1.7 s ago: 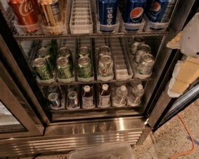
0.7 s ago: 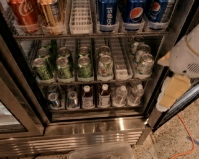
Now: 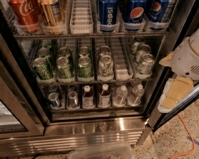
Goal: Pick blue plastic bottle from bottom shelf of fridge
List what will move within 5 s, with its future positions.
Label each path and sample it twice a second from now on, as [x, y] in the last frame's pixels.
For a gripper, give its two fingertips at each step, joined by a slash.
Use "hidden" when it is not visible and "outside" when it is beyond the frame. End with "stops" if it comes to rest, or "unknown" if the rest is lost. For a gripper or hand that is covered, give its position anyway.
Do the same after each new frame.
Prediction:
robot gripper: [161, 111]/[160, 63] [147, 118]/[152, 71] [133, 125]/[140, 81] [118, 133]/[127, 93] [103, 142]/[113, 104] [99, 144]/[113, 107] [88, 152]/[108, 118] [74, 158]/[99, 130] [74, 151]/[98, 129] [77, 143]/[100, 126] [75, 144]/[99, 127]

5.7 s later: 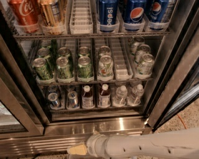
robot gripper: [67, 151]/[95, 131] [66, 146]/[94, 129] [67, 135]/[96, 121] [70, 127]/[100, 116] [73, 123]/[103, 116] [68, 119]/[100, 113] [66, 115]/[99, 111] [65, 111]/[98, 110] [64, 108]/[97, 108] [63, 108]/[95, 108] [65, 108]/[97, 109]

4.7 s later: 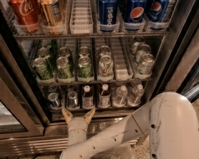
robot gripper: [63, 107]/[95, 108] [66, 108]/[97, 108] [71, 108]/[97, 107] [75, 108]/[97, 106] [78, 105]/[96, 105] [78, 104]/[98, 104] [77, 102]/[98, 102] [79, 101]/[98, 101] [80, 100]/[97, 100] [81, 99]/[97, 98] [81, 98]/[96, 97]

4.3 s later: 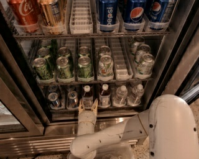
plastic bottle with blue label: [88, 97] [88, 96] [88, 96] [89, 96] [88, 95] [87, 96] [87, 96] [87, 96] [86, 96] [85, 95] [84, 95]
slim blue and silver can: [73, 99] [73, 99] [73, 99] [73, 99] [73, 99] [73, 99] [73, 99] [73, 99] [73, 99] [71, 101] [70, 102]
robot gripper: [81, 99]/[97, 99] [81, 98]/[96, 97] [81, 97]/[96, 96] [81, 96]/[96, 95] [81, 96]/[95, 95] [80, 96]/[94, 95] [80, 96]/[94, 95] [80, 95]/[94, 95] [79, 95]/[94, 95] [77, 94]/[92, 94] [76, 95]/[91, 95]

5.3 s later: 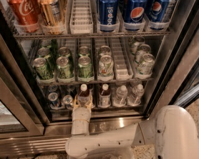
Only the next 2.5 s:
plastic bottle with blue label: [84, 96] [90, 95] [94, 95] [98, 95] [100, 95] [101, 95]
plastic bottle with blue label: [87, 88] [87, 90] [87, 92] [88, 94] [88, 96] [87, 97]
robot gripper: [76, 95]/[91, 95] [82, 95]/[97, 95] [85, 96]/[101, 95] [89, 97]/[105, 96] [90, 98]/[107, 96] [90, 98]/[108, 96]

